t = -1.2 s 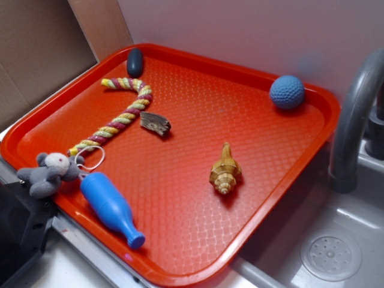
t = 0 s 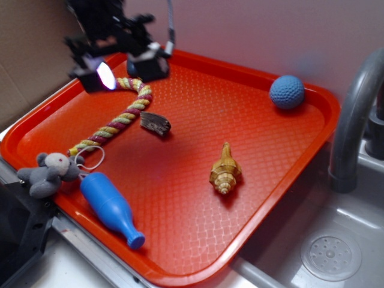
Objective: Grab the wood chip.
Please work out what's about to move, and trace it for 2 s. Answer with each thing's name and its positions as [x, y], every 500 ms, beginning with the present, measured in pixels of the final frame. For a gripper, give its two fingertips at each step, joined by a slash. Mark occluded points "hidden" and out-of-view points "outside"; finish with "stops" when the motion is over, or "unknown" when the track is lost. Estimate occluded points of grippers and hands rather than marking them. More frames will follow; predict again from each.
brown wood chip: [155, 123] [159, 122] [163, 121] [151, 109] [117, 63]
robot's right gripper: [117, 87]/[160, 78] [141, 121]/[183, 113] [157, 126]/[186, 121] [153, 123]/[177, 122] [130, 62]/[146, 63]

